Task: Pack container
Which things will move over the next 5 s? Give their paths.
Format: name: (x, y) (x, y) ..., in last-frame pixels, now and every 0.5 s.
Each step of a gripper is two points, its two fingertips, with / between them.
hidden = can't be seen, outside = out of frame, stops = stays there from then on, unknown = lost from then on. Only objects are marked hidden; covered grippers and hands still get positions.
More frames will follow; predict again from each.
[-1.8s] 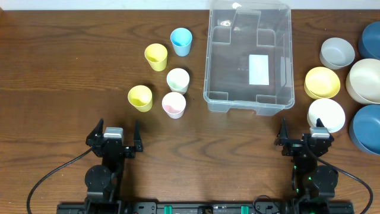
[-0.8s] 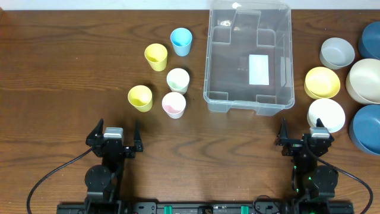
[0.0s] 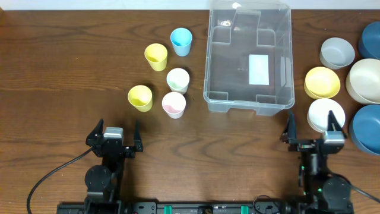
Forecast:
large dark blue bowl: (373, 130) (373, 130) (373, 130) (373, 130) (373, 130) (373, 131) (376, 134) hidden (291, 19) (261, 25) (245, 40)
right gripper: (291, 112)/(331, 111) outside outside outside outside (378, 146)/(379, 156) (378, 151)/(379, 160) outside (300, 42)/(304, 48) (271, 44)/(275, 49) (254, 53)/(258, 58)

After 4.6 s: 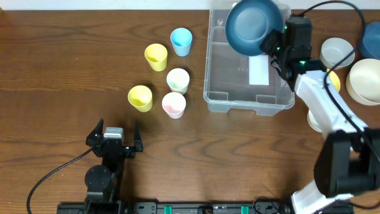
large dark blue bowl: (254, 27) (242, 43) (243, 43) (245, 43) stops
large cream bowl: (369, 82) (369, 82) (369, 82) (369, 82) (369, 82) (368, 84) (369, 94) hidden (252, 9) (253, 24) (247, 40)
right gripper: (263, 44)/(267, 49) (252, 56)/(256, 61) (252, 39)/(265, 53) (299, 60)/(309, 75) (347, 80)/(353, 97) (375, 97)/(379, 110) (377, 108)/(379, 117) outside (267, 18)/(271, 22) (265, 31)/(271, 35) (260, 37)/(274, 46)

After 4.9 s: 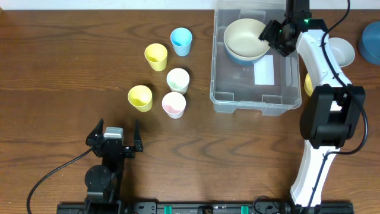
large dark blue bowl: (379, 43) (379, 43) (379, 43) (379, 43) (379, 46) (379, 47) (363, 37) (278, 15) (249, 18) (247, 35) (247, 36)
small grey bowl: (337, 53) (337, 53) (337, 53) (337, 53) (337, 53) (335, 53) (326, 54) stops
right gripper: (260, 37)/(274, 46) outside outside outside outside outside outside (261, 11)/(266, 14) (266, 23)/(270, 26) (265, 33)/(270, 37) (333, 27)/(342, 35)

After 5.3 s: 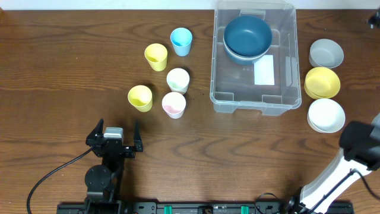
small grey bowl: (326, 54) (326, 54) (326, 54) (328, 58) (344, 39) (274, 22) (255, 61) (257, 68) (260, 73) (262, 76) (262, 76)
small white bowl: (326, 115) (326, 115) (326, 115) (326, 121) (326, 124) stops
right gripper: (369, 24)/(379, 34) (348, 39)/(363, 52) (326, 55)/(346, 70) (335, 60)/(344, 68) (356, 46)/(360, 50) (290, 23)/(295, 27) (270, 56)/(272, 61) (286, 48)/(304, 58) (305, 38)/(339, 52) (319, 38)/(359, 53) (324, 58)/(350, 70)

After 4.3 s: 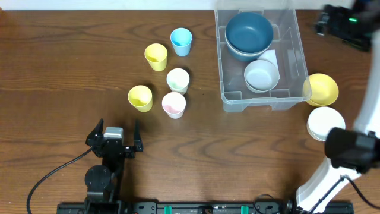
small yellow bowl: (321, 90) (321, 90) (321, 90) (321, 90) (314, 40) (276, 55) (262, 74) stops
right gripper: (318, 31)/(362, 48) (322, 51)/(353, 64) (327, 71)/(344, 81) (331, 92)/(335, 97) (330, 46)/(334, 50) (292, 56)/(295, 60) (277, 65)/(287, 69) (290, 51)/(318, 61) (310, 78)/(335, 91) (329, 104)/(352, 121) (336, 123)/(355, 141)

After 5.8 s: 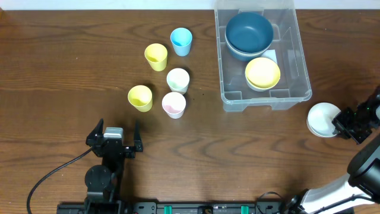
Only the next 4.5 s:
small white bowl: (324, 119) (358, 75) (324, 41) (277, 53) (268, 65) (266, 68) (263, 72) stops
left gripper: (102, 119)/(137, 120) (102, 119)/(137, 120) (102, 119)/(137, 120) (102, 119)/(137, 120) (102, 119)/(137, 120) (102, 119)/(137, 120) (102, 119)/(137, 120) (101, 116)/(137, 118) (97, 103)/(140, 107) (100, 98)/(139, 99)
right gripper: (333, 122)/(336, 131) outside (300, 43)/(305, 47) (289, 56)/(293, 60) (302, 56)/(307, 64) (336, 43)/(343, 55) (370, 30)/(379, 46) (359, 63)/(379, 81) stops

